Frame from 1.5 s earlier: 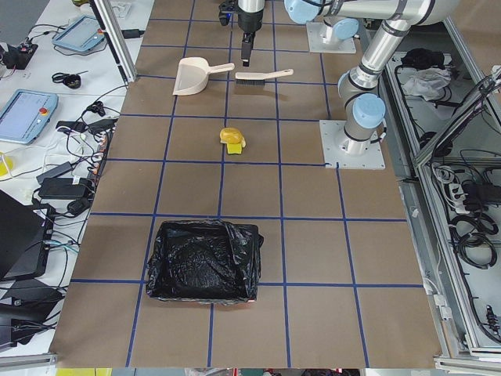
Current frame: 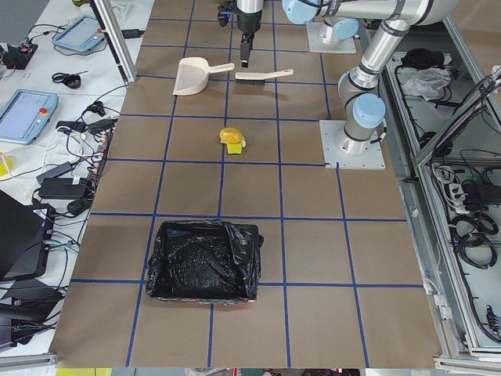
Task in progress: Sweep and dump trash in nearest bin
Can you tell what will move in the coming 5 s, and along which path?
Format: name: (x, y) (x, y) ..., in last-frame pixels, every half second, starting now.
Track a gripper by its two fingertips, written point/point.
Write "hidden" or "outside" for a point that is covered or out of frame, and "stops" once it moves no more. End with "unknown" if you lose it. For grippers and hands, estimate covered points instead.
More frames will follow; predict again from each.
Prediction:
robot's left gripper: (245, 67)/(249, 52) (245, 68)/(249, 52) (245, 69)/(248, 53) (240, 70)/(244, 54) (225, 76)/(228, 61) (207, 75)/(210, 60) (198, 72)/(202, 58) (202, 70)/(205, 56) (204, 71)/(206, 57) (211, 75)/(213, 62) (220, 78)/(222, 66)
robot's right gripper: outside outside outside outside (257, 7)/outside (274, 44)/(271, 33) (285, 68)/(283, 56) (287, 78)/(285, 68) (287, 78)/(286, 71) (287, 76)/(287, 72) (291, 67)/(292, 64)

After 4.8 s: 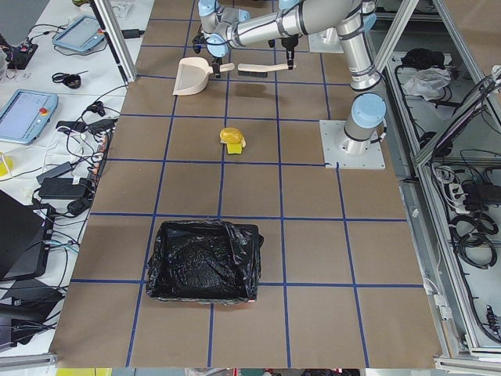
beige dustpan: (196, 75) (195, 73) (194, 71) (193, 69) (188, 77) (183, 85) (179, 94) (192, 114) (206, 134) (215, 148) (223, 161)
beige hand brush: (263, 70) (266, 65) (268, 60) (271, 55) (270, 55) (270, 54) (269, 54) (269, 53) (268, 53) (263, 54) (258, 55)
robot's left gripper: (218, 78)/(220, 66) (222, 78)/(223, 67) (222, 75)/(223, 71) (220, 72)/(221, 68) (210, 81)/(213, 77) (203, 93)/(207, 89) (203, 111)/(209, 107) (208, 132)/(216, 129) (214, 156)/(223, 154) (220, 179)/(229, 178) (221, 191)/(230, 190)
robot's right gripper: (289, 71)/(289, 67) (292, 66)/(294, 62) (291, 65)/(294, 62) (291, 65)/(294, 62) (291, 65)/(294, 62) (290, 65)/(293, 62) (290, 65)/(293, 62) (290, 65)/(293, 62) (289, 65)/(292, 61) (288, 65)/(291, 61) (277, 67)/(280, 64)

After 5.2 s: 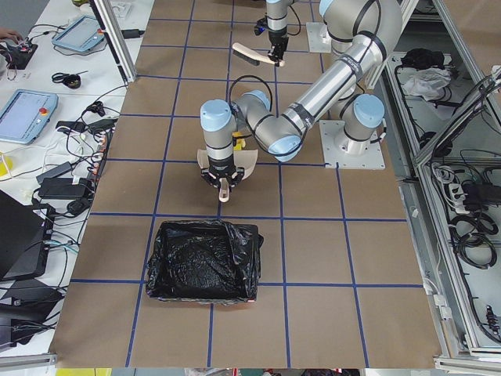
beige hand brush: (255, 56) (250, 78) (246, 100) (248, 110) (249, 119) (250, 130) (250, 140) (249, 143) (247, 125) (246, 108) (246, 90)
orange bread roll: (230, 136) hidden hidden hidden hidden hidden hidden (242, 163) (239, 161) (235, 161) (230, 161)
robot's right gripper: (269, 72)/(273, 69) (260, 97)/(264, 94) (266, 120)/(271, 117) (269, 129)/(273, 125) (270, 137)/(274, 133) (275, 140)/(277, 135) (274, 143)/(273, 138) (270, 142)/(268, 138) (272, 130)/(271, 125) (270, 112)/(270, 107) (272, 92)/(272, 88)

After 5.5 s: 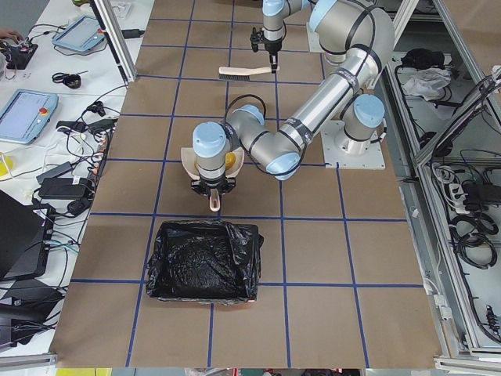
beige dustpan: (213, 168) (199, 182) (190, 201) (183, 224) (175, 247) (173, 263) (170, 279) (170, 285) (168, 269) (155, 230) (147, 193)
beige hand brush: (245, 73) (249, 70) (252, 70) (255, 71) (258, 72) stops
orange bread roll: (225, 161) (213, 174) hidden hidden hidden hidden hidden (226, 265) (233, 270) stops
yellow sponge piece: hidden hidden hidden hidden hidden hidden hidden (213, 261) (229, 255) stops
pale yellow curved slice: (203, 164) hidden hidden hidden (160, 241) hidden hidden hidden hidden hidden (188, 249)
robot's left gripper: (209, 197)/(218, 197) (198, 211)/(208, 210) (186, 235)/(197, 234) (182, 268)/(194, 266) (173, 291)/(185, 290) (161, 314)/(175, 313) (159, 325)/(173, 327) (157, 310)/(171, 313) (155, 302)/(169, 305) (138, 271)/(152, 276) (142, 213)/(156, 215)
robot's right gripper: (273, 72)/(273, 68) (274, 70)/(274, 67) (280, 72)/(280, 68) (283, 73)/(284, 69) (284, 73)/(284, 70) (283, 74)/(283, 70) (277, 72)/(279, 60) (266, 54)/(266, 41) (267, 25)/(266, 13) (255, 4)/outside outside

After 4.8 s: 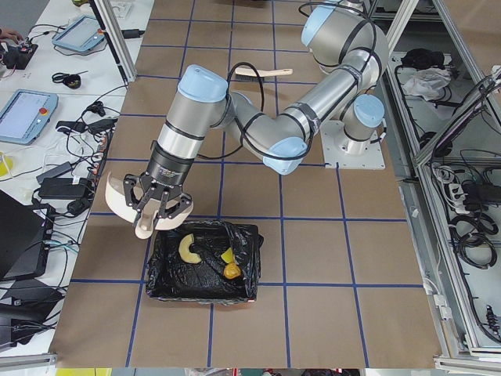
beige dustpan: (147, 205) (147, 172) (146, 138) (149, 113) (159, 97) (171, 82) (183, 67) (185, 65) (187, 66) (189, 69) (191, 72)
robot's left gripper: (135, 228)/(150, 232) (154, 193)/(166, 193) (172, 164)/(181, 160) (183, 138)/(189, 133) (191, 104)/(195, 99) (204, 84)/(207, 79) (212, 73)/(215, 68) (213, 68)/(215, 63) (214, 68)/(215, 63) (216, 71)/(217, 66) (217, 72)/(218, 67)

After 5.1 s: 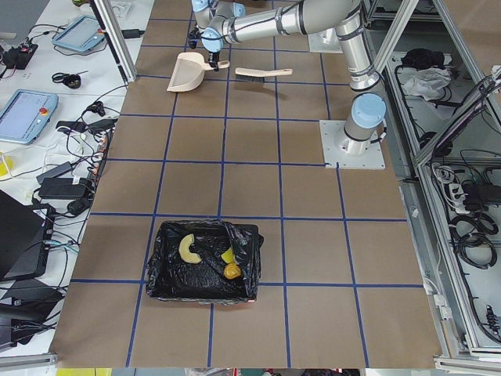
robot's left gripper: (217, 71)/(218, 67) (218, 72)/(219, 67) (219, 71)/(220, 66) (217, 73)/(220, 61) (214, 67)/(217, 54) (208, 70)/(211, 57) (207, 80)/(209, 67) (210, 92)/(209, 79) (216, 92)/(214, 77) (237, 63)/(237, 46) (248, 64)/(250, 49)

